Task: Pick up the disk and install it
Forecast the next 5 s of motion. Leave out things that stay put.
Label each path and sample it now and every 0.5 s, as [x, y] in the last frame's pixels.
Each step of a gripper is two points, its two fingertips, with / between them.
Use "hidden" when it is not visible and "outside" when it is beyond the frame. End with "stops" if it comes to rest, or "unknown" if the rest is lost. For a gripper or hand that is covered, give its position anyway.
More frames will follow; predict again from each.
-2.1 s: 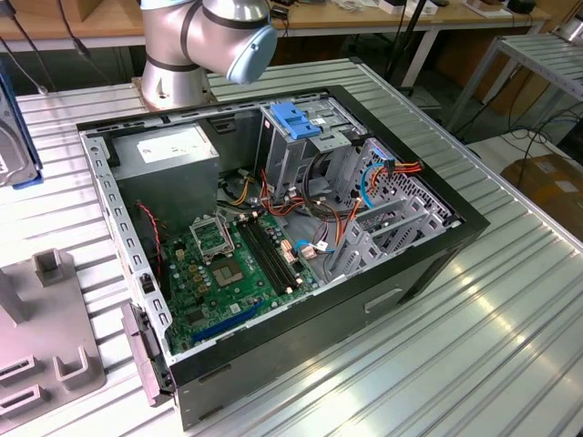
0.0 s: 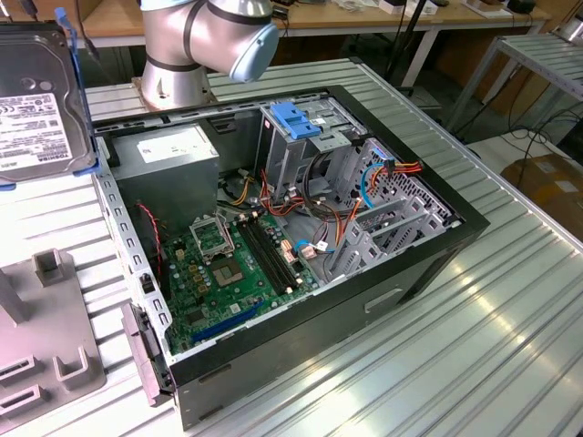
hard disk in blue caddy: [32, 105] [46, 103] [57, 101] [69, 99] [79, 97] [82, 96] [82, 96] [87, 96] [95, 94] [107, 93] [118, 92]
gripper: outside outside [3, 74]/[7, 91] [23, 72]/[28, 88] [41, 70]/[47, 86] [42, 70]/[48, 86] [42, 70]/[48, 86] [47, 69]/[53, 85] [56, 68]/[62, 84] [70, 67]/[76, 82] [79, 66]/[86, 81]

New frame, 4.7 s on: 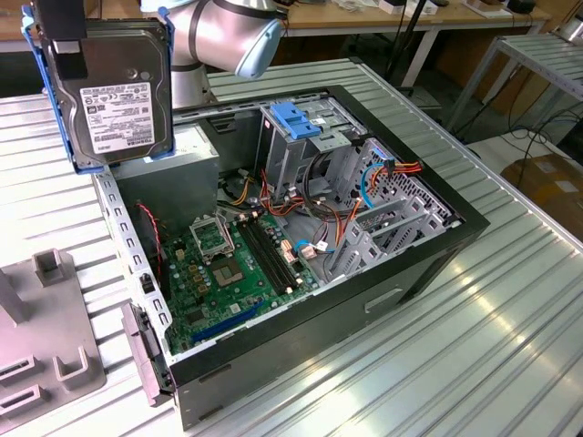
hard disk in blue caddy: [112, 93] [121, 91] [130, 90] [143, 89] [157, 88] [167, 87] [177, 86] [185, 85] [194, 84] [204, 84] [211, 87]
gripper: [74, 66]/[81, 82] [83, 66]/[90, 81] [96, 64]/[104, 79] [108, 63]/[117, 77] [122, 61]/[131, 76] [134, 60]/[143, 74] [145, 59]/[155, 73] [156, 58]/[166, 71] [165, 57]/[175, 70] [175, 56]/[185, 69] [182, 55]/[192, 68]

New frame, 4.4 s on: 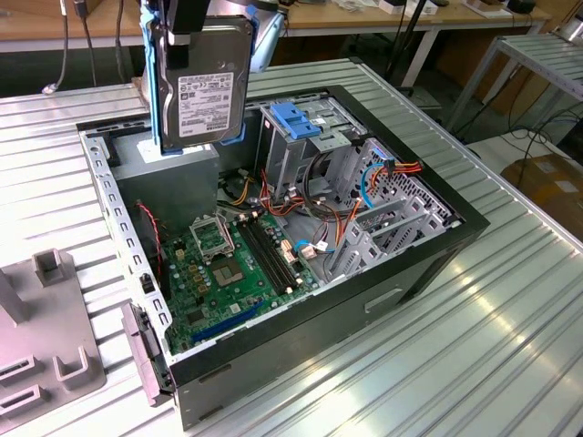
hard disk in blue caddy: [202, 83] [210, 86] [217, 90] [225, 93] [232, 98] [237, 103] [240, 107] [244, 110] [247, 114] [250, 117] [253, 119]
gripper: [173, 56]/[183, 69] [181, 55]/[191, 68] [184, 56]/[194, 69] [197, 68]/[208, 81] [202, 72]/[214, 86] [208, 78]/[220, 92] [212, 81]/[224, 96] [215, 85]/[227, 100] [218, 88]/[230, 103] [221, 91]/[234, 106] [224, 93]/[236, 108]

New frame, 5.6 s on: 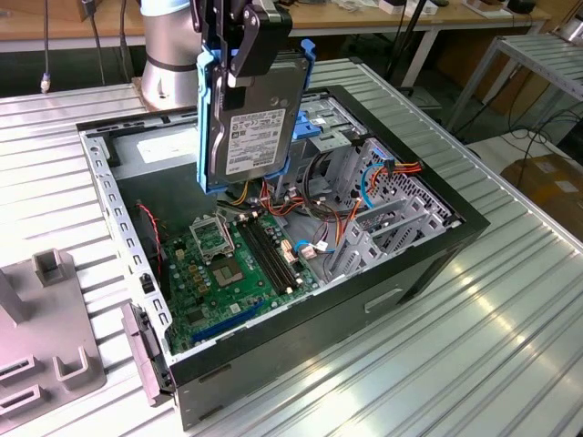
hard disk in blue caddy: [254, 119] [256, 119] [262, 120] [267, 120] [271, 124] [273, 126] [275, 129] [278, 132] [280, 135] [286, 140] [294, 146]
gripper: [225, 93]/[238, 109] [226, 93]/[239, 109] [234, 93]/[247, 108] [239, 94]/[252, 109] [243, 97]/[256, 113] [245, 99]/[258, 115] [246, 102]/[260, 117] [250, 105]/[264, 121] [252, 108]/[266, 125] [258, 115]/[273, 132] [267, 118]/[282, 135]

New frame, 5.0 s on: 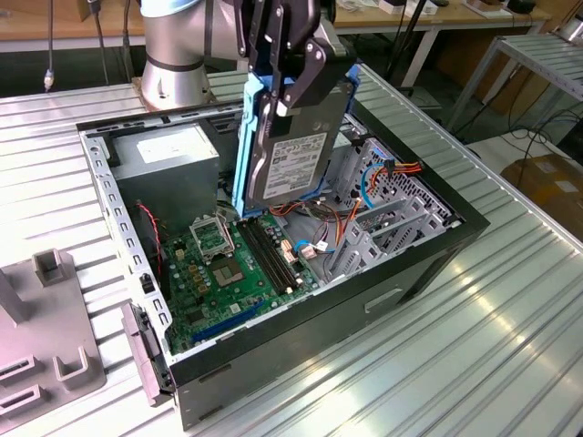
hard disk in blue caddy: [294, 146] [303, 146] [311, 146] [318, 149] [325, 151] [332, 154] [338, 157] [345, 158] [353, 163] [364, 166] [376, 166]
gripper: [267, 118]/[282, 135] [284, 117]/[300, 134] [287, 118]/[302, 134] [288, 118]/[303, 134] [290, 120]/[306, 137] [298, 128]/[315, 145] [312, 130]/[329, 146] [325, 130]/[342, 146] [335, 134]/[352, 150] [345, 138]/[362, 155] [359, 139]/[376, 155]

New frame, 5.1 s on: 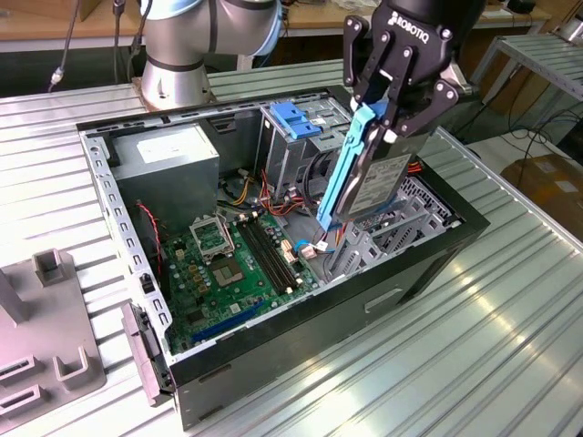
hard disk in blue caddy: [378, 166] [386, 165] [394, 164] [401, 164] [409, 163] [413, 164] [415, 166] [415, 168] [414, 170] stops
gripper: [362, 138]/[380, 155] [377, 136]/[394, 152] [390, 136]/[408, 152] [397, 135]/[415, 151] [400, 135]/[418, 151] [403, 136]/[420, 152] [405, 138]/[422, 154] [405, 140]/[423, 155] [405, 142]/[422, 158] stops

